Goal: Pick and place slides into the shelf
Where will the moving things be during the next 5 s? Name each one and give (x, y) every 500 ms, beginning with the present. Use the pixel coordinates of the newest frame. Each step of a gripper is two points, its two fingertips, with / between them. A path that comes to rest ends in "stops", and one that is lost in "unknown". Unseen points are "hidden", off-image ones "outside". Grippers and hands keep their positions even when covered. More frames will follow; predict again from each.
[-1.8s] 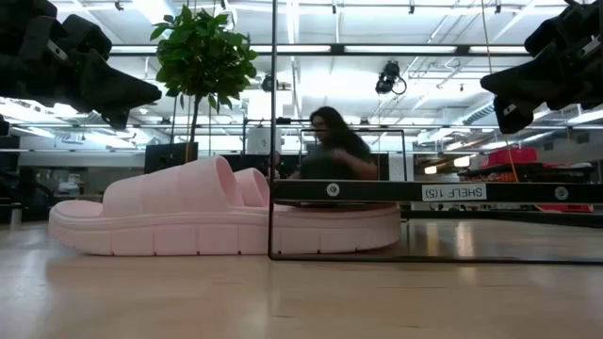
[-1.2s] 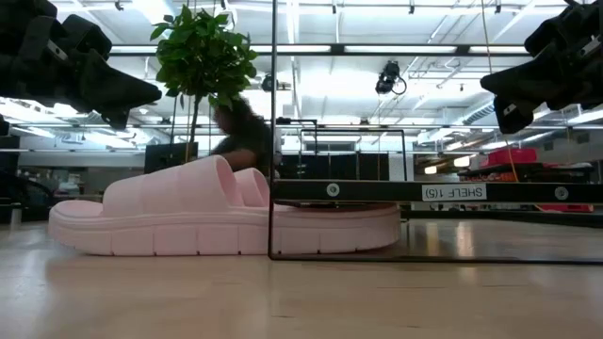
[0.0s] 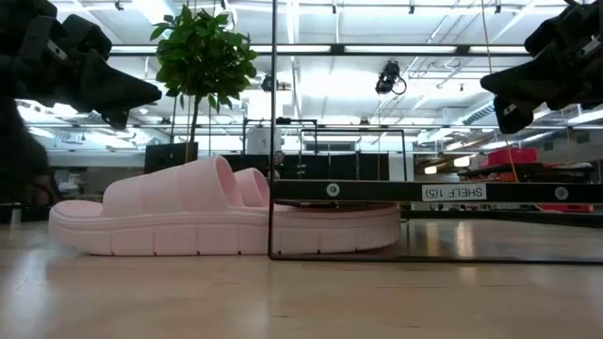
robot's left gripper: (160, 96)/(157, 92) (160, 96)/(157, 92) (160, 96)/(157, 92) (160, 96)/(157, 93) (160, 96)/(157, 93) (160, 96)/(157, 92) (160, 96)/(157, 92) (160, 96)/(157, 93) (163, 100)/(161, 95) (168, 61)/(166, 51) (190, 64)/(192, 53)
robot's right gripper: (484, 86)/(483, 87) (484, 86)/(483, 87) (484, 86)/(483, 87) (484, 86)/(483, 87) (484, 86)/(483, 87) (484, 86)/(483, 87) (484, 86)/(483, 87) (484, 86)/(483, 87) (483, 82)/(482, 83) (483, 47)/(481, 48) (471, 39)/(468, 42)

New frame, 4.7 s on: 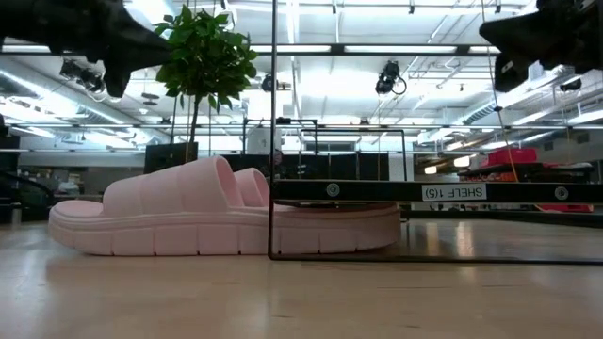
robot's left gripper: (176, 60)/(175, 50) (195, 66)/(197, 55) (196, 69)/(197, 64) (193, 79)/(194, 77) (183, 115)/(189, 108) (193, 156)/(209, 146) (201, 171)/(217, 158) (208, 191)/(227, 175) (212, 203)/(233, 187) (218, 199)/(237, 182) (224, 196)/(242, 178)
robot's right gripper: (482, 30)/(480, 33) (465, 59)/(460, 63) (462, 69)/(457, 74) (461, 78)/(457, 83) (461, 81)/(457, 86) (460, 95)/(456, 100) (459, 101)/(456, 105) stops

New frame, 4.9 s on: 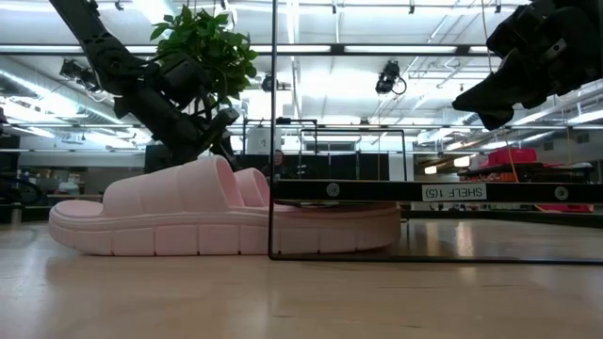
black slide sandal: hidden hidden hidden hidden (187, 177) (189, 161) (199, 137) (245, 104) (286, 125) (312, 128) (334, 134)
robot's left gripper: (224, 195)/(242, 177) (228, 204)/(245, 188) (237, 201)/(240, 198) (233, 199)/(234, 199) (205, 175)/(206, 174) (191, 144)/(192, 143) (193, 114)/(194, 113) (227, 86)/(228, 84) (263, 115)/(263, 114) (275, 118)/(276, 117) (318, 122)/(318, 121)
robot's right gripper: (460, 102)/(456, 106) (460, 107)/(456, 111) (460, 116)/(456, 120) (460, 117)/(456, 120) (460, 117)/(456, 120) (460, 116)/(456, 120) (460, 116)/(456, 120) (460, 116)/(456, 120) (458, 113)/(454, 117) (442, 111)/(441, 111) (441, 109)/(441, 109)

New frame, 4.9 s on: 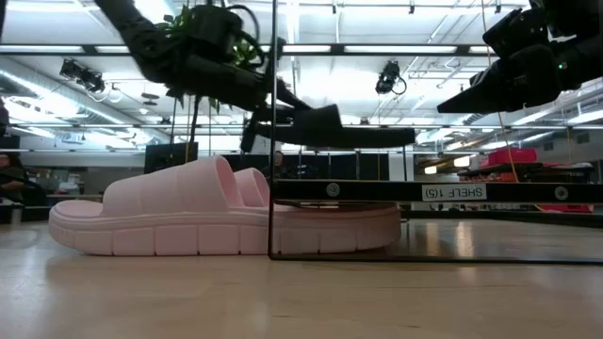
black slide sandal: (334, 130) (336, 150) (337, 167) (337, 169) stops
robot's left gripper: (311, 114)/(312, 113) (316, 150)/(317, 149) (315, 151)/(316, 149) (315, 152)/(316, 150) (313, 158)/(314, 156) (311, 162)/(313, 159) (311, 163)/(313, 159) (308, 168)/(316, 156) (304, 174)/(317, 155) (312, 165)/(324, 144) (311, 169)/(324, 146)

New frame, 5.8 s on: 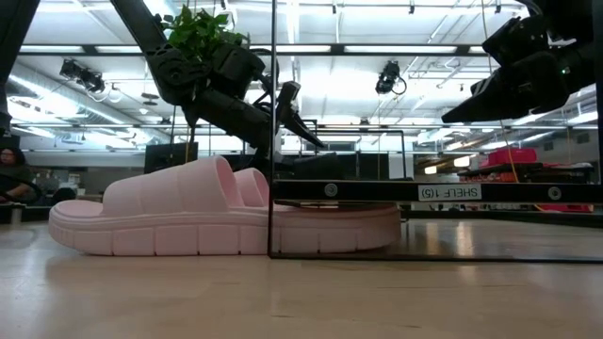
robot's left gripper: (308, 170)/(321, 146) (305, 172)/(319, 145) (310, 167)/(324, 138) (308, 167)/(322, 138) (308, 167)/(322, 140) (306, 167)/(319, 139) (307, 165)/(319, 135) (306, 162)/(318, 133) (305, 162)/(316, 136) (305, 161)/(309, 151) (302, 163)/(304, 159)

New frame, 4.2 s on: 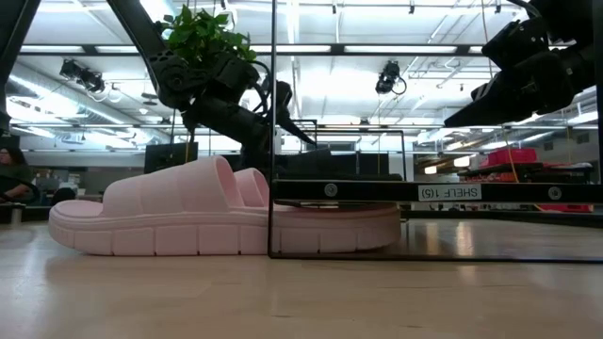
black slide sandal: (331, 168) (324, 173) (332, 169) (340, 164) (343, 165) stops
robot's left gripper: (303, 166)/(313, 144) (304, 159)/(305, 157) (305, 159)/(308, 152) (301, 168)/(312, 146) (302, 167)/(314, 140) (301, 167)/(313, 143) (298, 166)/(309, 143) (287, 172)/(297, 152) (286, 159)/(298, 145) (273, 147)/(286, 141) (208, 165)/(223, 161)

